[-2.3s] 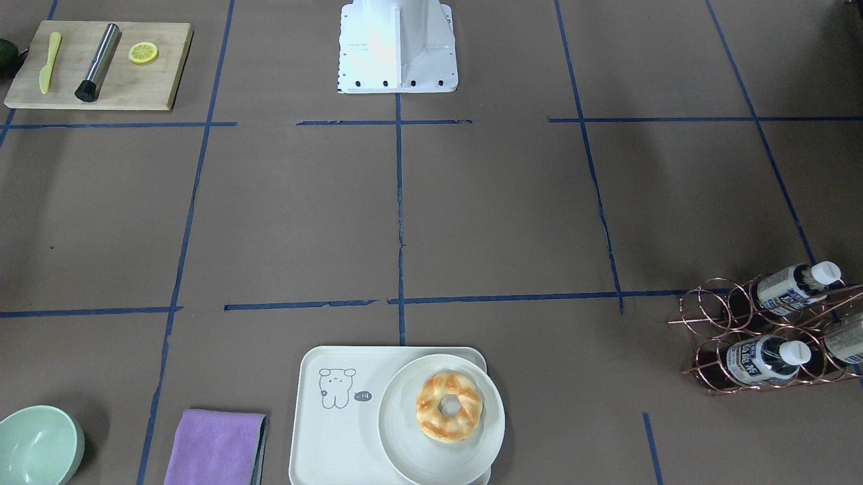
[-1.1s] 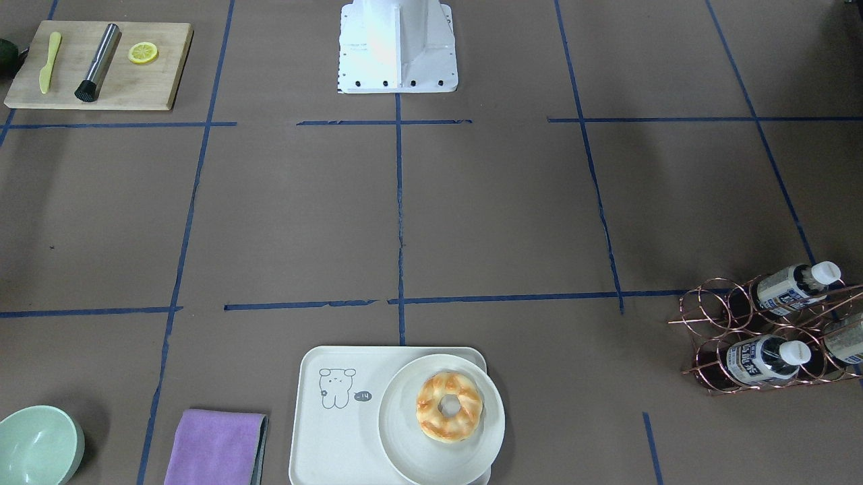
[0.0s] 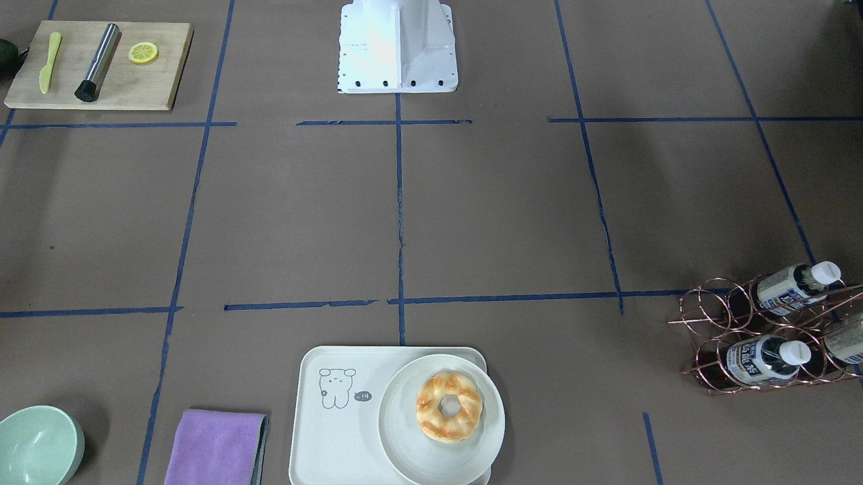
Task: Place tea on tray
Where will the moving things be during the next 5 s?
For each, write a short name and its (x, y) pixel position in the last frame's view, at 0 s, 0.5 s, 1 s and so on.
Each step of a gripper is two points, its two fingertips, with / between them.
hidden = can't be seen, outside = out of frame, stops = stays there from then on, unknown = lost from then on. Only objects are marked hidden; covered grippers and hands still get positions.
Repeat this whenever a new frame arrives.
robot's left gripper: outside outside/(820, 185) (857, 227)/(801, 223) outside/(824, 248) outside/(825, 265) outside/(808, 268) (850, 271)/(798, 270) (844, 275)/(799, 274) (841, 277)/(800, 276) (832, 281)/(806, 280) (828, 281)/(808, 280)

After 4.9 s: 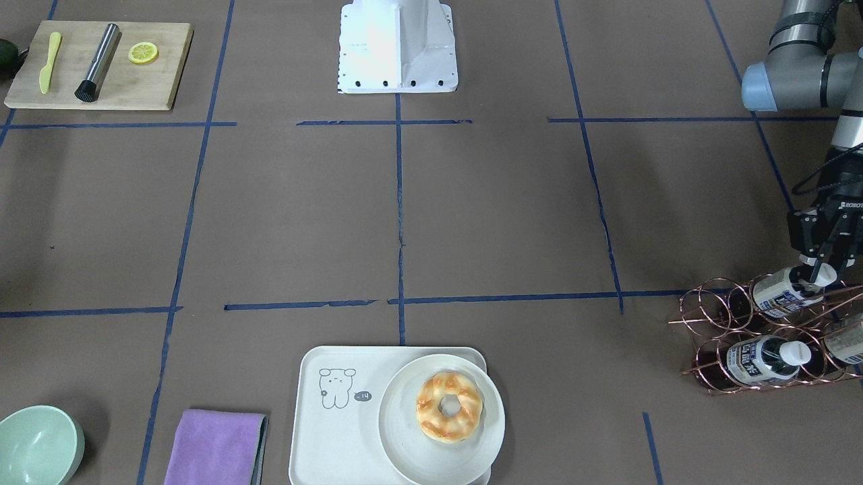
dark tea bottle with white cap: (779, 294) (795, 288) (806, 271) (805, 226) (766, 193) (636, 191) (505, 188) (438, 198) (407, 209) (401, 210) (395, 211)
robot's left gripper: (827, 282)/(807, 282) (846, 272)/(825, 271) outside outside (848, 162)/(825, 160) (662, 153)/(638, 153) (518, 152)/(495, 152) (443, 178)/(421, 177) (421, 189)/(400, 188) (413, 193)/(392, 192) (416, 193)/(391, 192)

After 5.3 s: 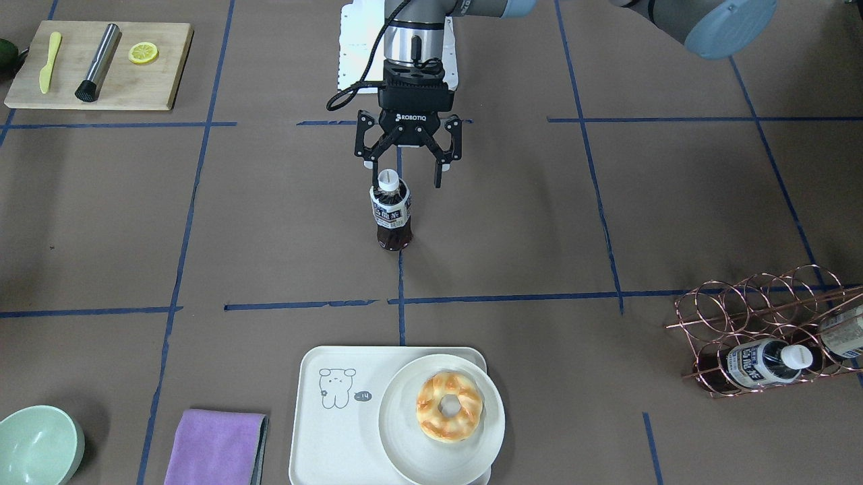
robot's left gripper: (431, 187)/(379, 185) (439, 157)/(378, 151) (546, 151)/(484, 147) (661, 148)/(601, 145) (735, 140)/(676, 139) (793, 150)/(733, 147) (834, 164)/(775, 155) (856, 161)/(795, 153) outside/(805, 146) stops
robot's right gripper: outside outside outside outside (55, 150)/outside (251, 140)/(183, 148) (363, 147)/(300, 150) (401, 163)/(342, 164) (417, 178)/(361, 178) (415, 187)/(370, 186) (411, 190)/(370, 188)

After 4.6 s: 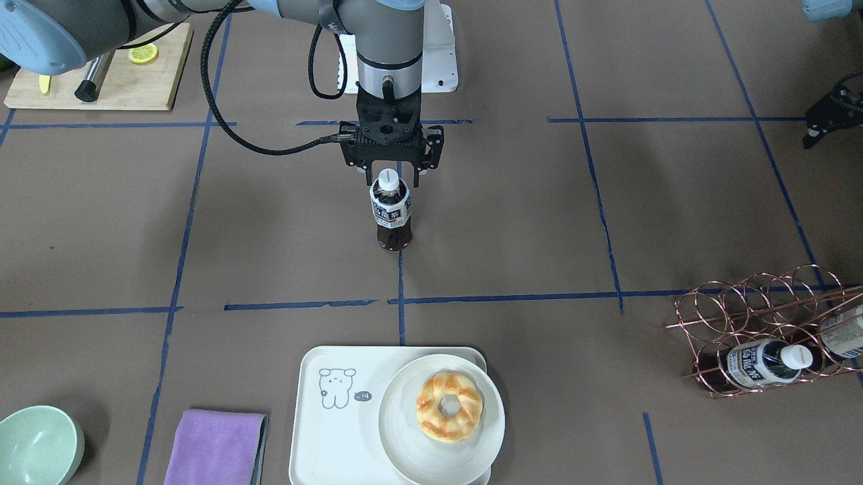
dark tea bottle with white cap: (391, 212) (391, 212) (387, 217) (375, 236) (360, 268) (341, 335) (322, 401) stops
robot's right gripper: (414, 188)/(370, 187) (410, 190)/(371, 188) (400, 188)/(379, 187) (391, 193)/(368, 192) (371, 246)/(346, 246) (348, 331)/(321, 331) (323, 391)/(296, 391) (318, 399)/(292, 399) (327, 401)/(301, 402) (342, 397)/(291, 399) (345, 384)/(269, 390)

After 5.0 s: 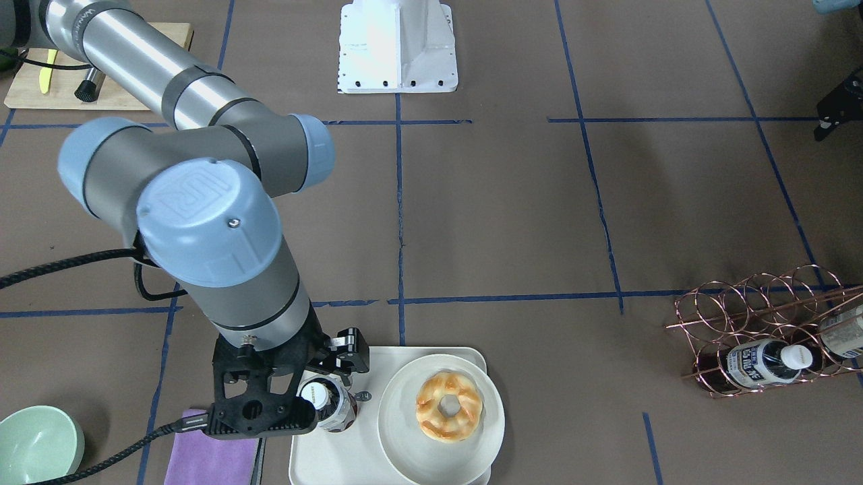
robot's left gripper: outside/(818, 137) outside/(818, 136) outside/(839, 127) outside outside outside stops
robot's right gripper: (345, 384)/(269, 390) (266, 291)/(192, 301) (90, 228)/(14, 246) outside outside outside outside outside outside stops

